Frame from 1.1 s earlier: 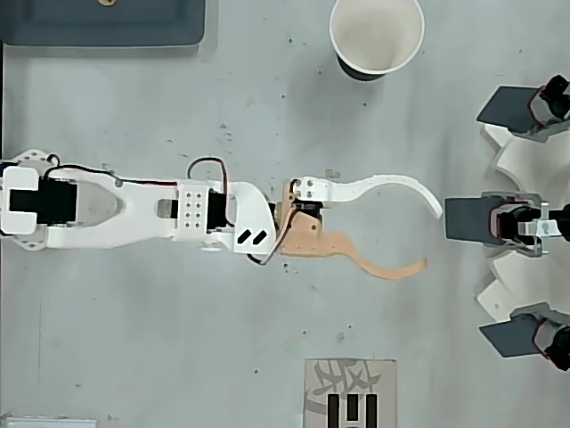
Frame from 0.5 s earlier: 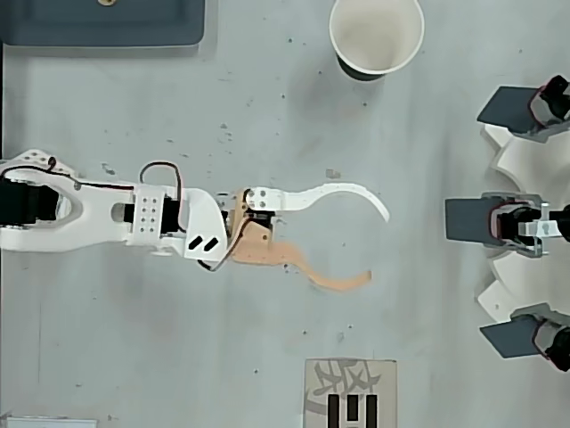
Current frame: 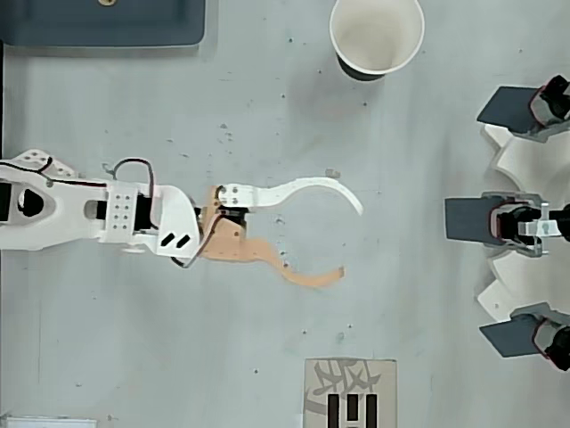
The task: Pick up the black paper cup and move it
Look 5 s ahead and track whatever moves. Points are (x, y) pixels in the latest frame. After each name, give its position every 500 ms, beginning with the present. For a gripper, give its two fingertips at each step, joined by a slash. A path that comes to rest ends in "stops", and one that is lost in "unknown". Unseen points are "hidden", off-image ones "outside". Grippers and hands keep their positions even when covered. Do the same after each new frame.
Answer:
gripper: (321, 239)/(323, 220) (280, 235)/(282, 209) (260, 221)/(263, 180) (259, 179)/(253, 125) (290, 148)/(278, 88) (327, 111)/(308, 50) (358, 75)/(335, 15) (388, 53)/outside (386, 47)/outside (387, 43)/(373, 10) (387, 43)/(379, 25)

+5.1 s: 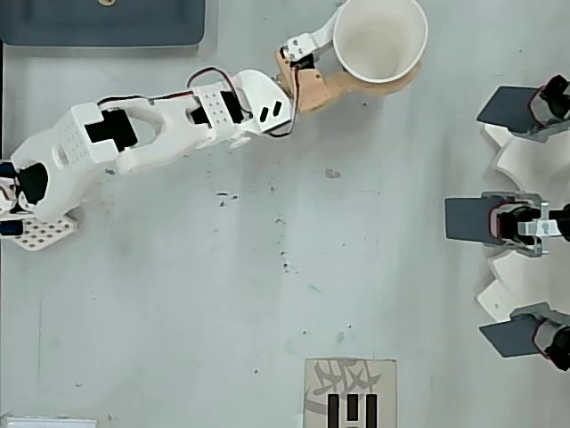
black paper cup with white interior: (376, 41) (368, 43) (344, 54) (316, 76) (293, 113) (280, 151) (287, 192) (323, 215) (361, 220) (377, 220) (378, 220)
gripper: (387, 44)/(380, 28) (379, 45)/(373, 33) (348, 55)/(342, 42) (323, 83)/(318, 70) (302, 119)/(298, 106) (285, 156)/(283, 142) (283, 205)/(283, 189) (331, 220)/(331, 203) (367, 228)/(368, 210) (383, 228)/(384, 211) (383, 228)/(384, 211)

